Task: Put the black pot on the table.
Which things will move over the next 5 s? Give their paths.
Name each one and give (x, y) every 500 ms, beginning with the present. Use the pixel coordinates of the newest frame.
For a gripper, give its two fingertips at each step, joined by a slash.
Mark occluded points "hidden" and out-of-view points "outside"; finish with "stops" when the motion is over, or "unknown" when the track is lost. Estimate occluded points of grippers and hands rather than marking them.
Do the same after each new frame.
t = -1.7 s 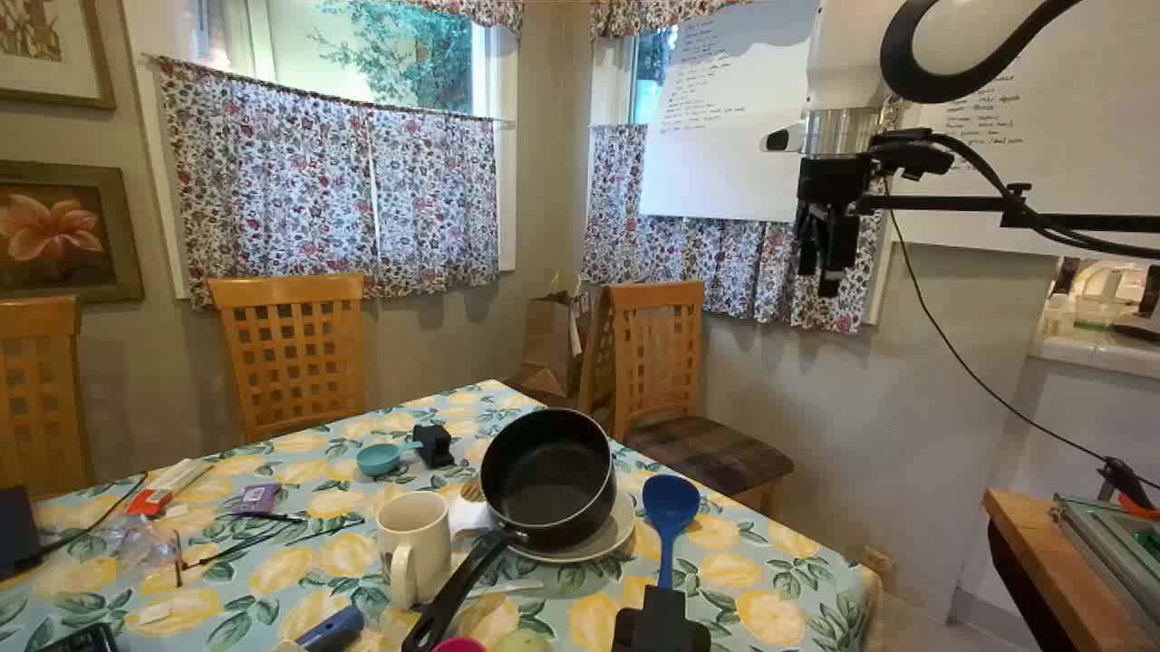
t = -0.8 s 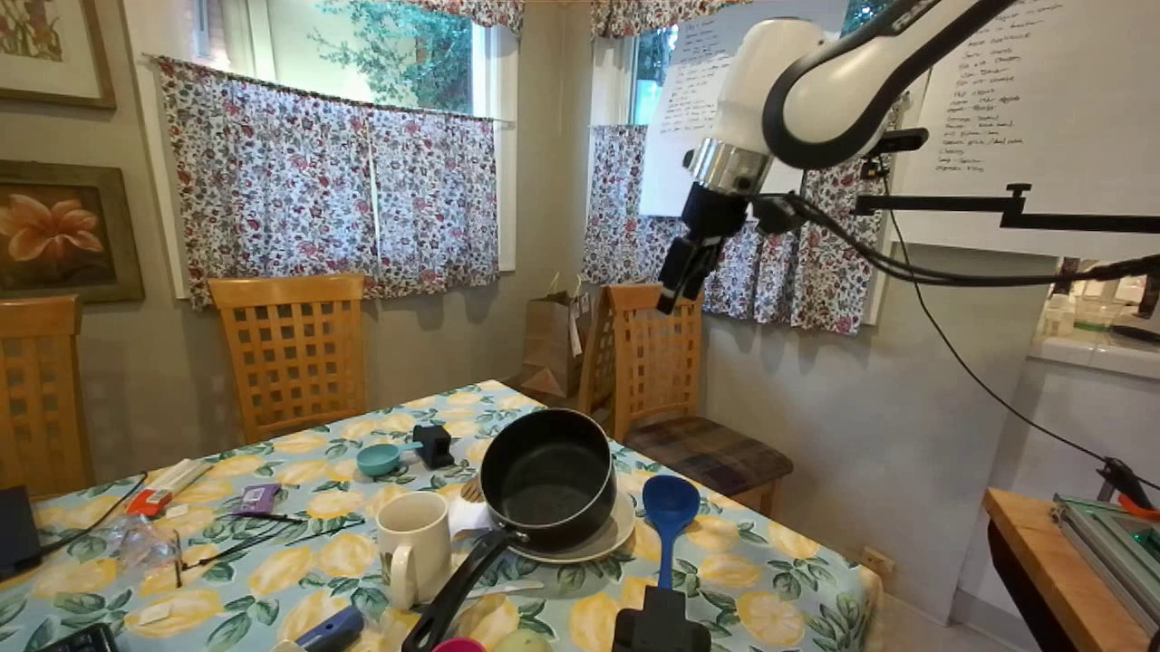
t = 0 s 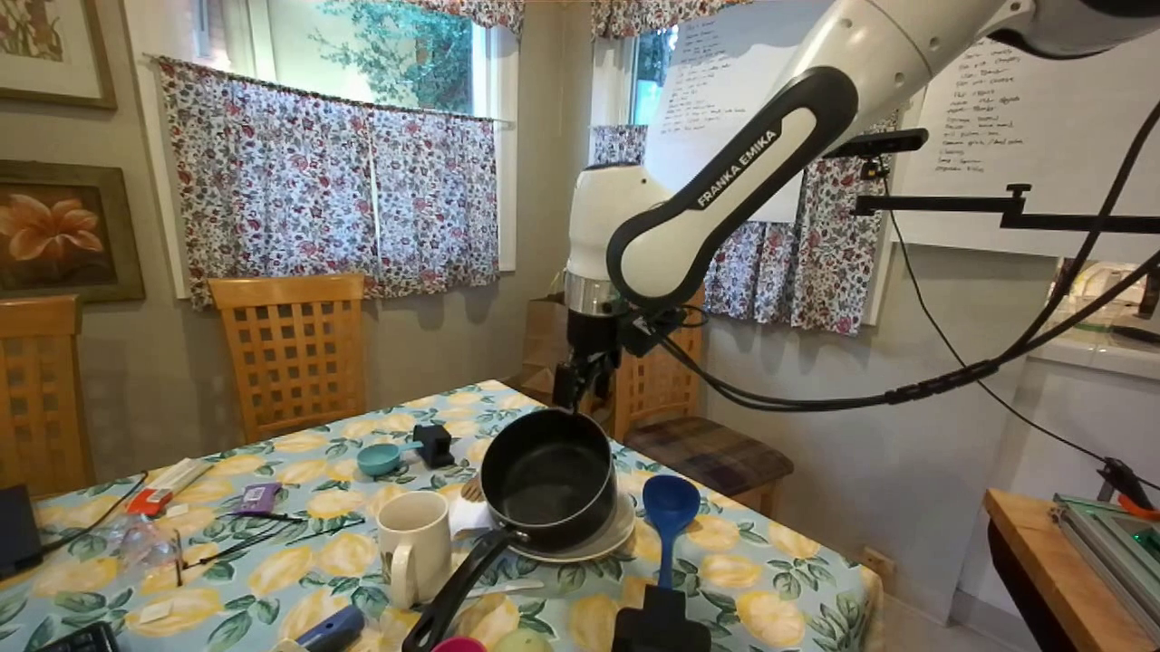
black pot: (533, 496) (533, 496) (533, 496) (533, 496) (533, 496) (533, 496) (549, 500) (556, 493) (542, 470) (528, 455) (513, 440)
gripper: (601, 397)/(571, 423) (605, 413)/(576, 441) (583, 411)/(553, 440) (588, 391)/(559, 424) (596, 409)/(567, 446) (603, 428)/(583, 455) (594, 437)/(590, 444) (583, 410)/(582, 414) (586, 402)/(584, 404) (602, 406)/(598, 406) (594, 418)/(591, 419)

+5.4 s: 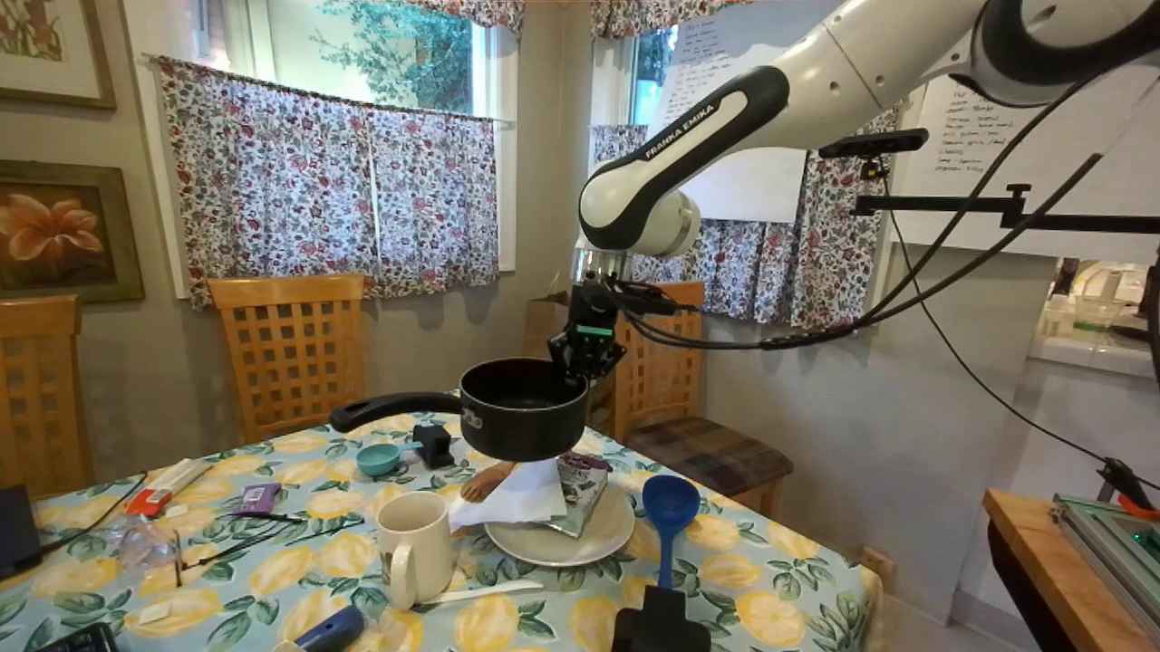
black pot: (500, 409) (513, 390) (519, 376) (516, 369) (504, 379) (479, 407) (421, 431) (400, 440) (392, 450) (383, 461) (373, 473)
gripper: (582, 402)/(579, 402) (597, 392)/(593, 391) (593, 392)/(589, 391) (586, 373)/(583, 372) (575, 388)/(571, 387) (565, 400)/(561, 400) (502, 419)/(498, 419) (482, 422)/(478, 422) (493, 425)/(489, 425) (468, 441)/(464, 442) (465, 455)/(461, 455)

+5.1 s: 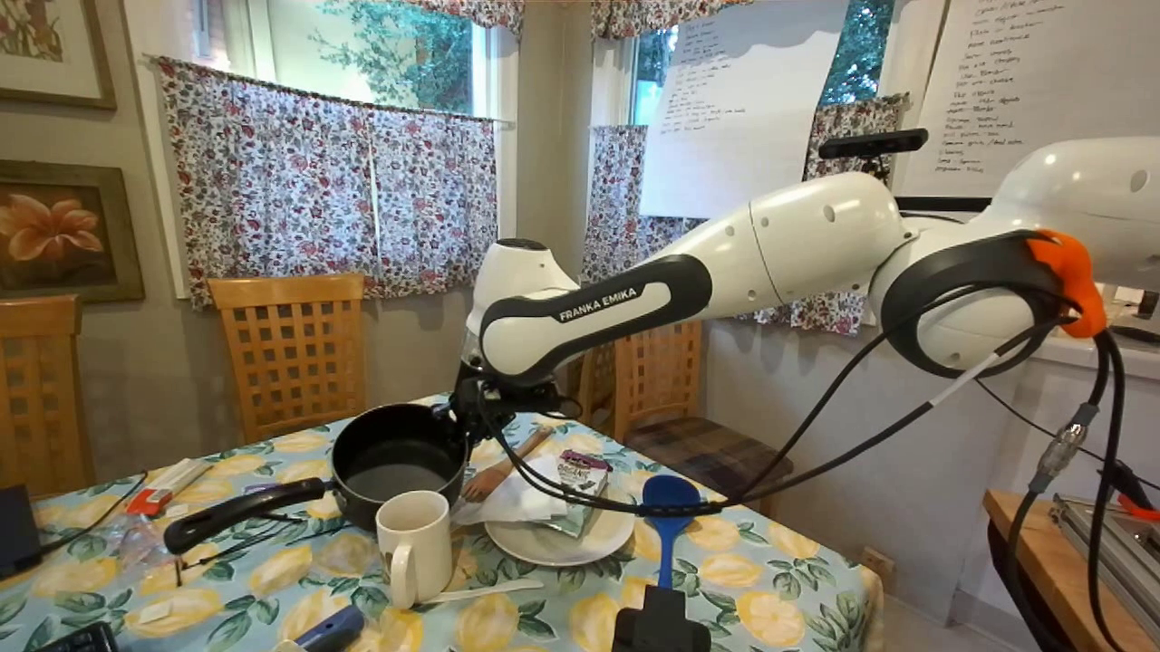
gripper: (465, 457)/(461, 457) (466, 462)/(451, 463) (475, 446)/(431, 446) (493, 367)/(442, 362) (552, 352)/(505, 354) (555, 367)/(508, 366) (566, 413)/(519, 406) (556, 425)/(511, 413) (529, 452)/(486, 431) (546, 444)/(503, 426) (557, 457)/(510, 445)

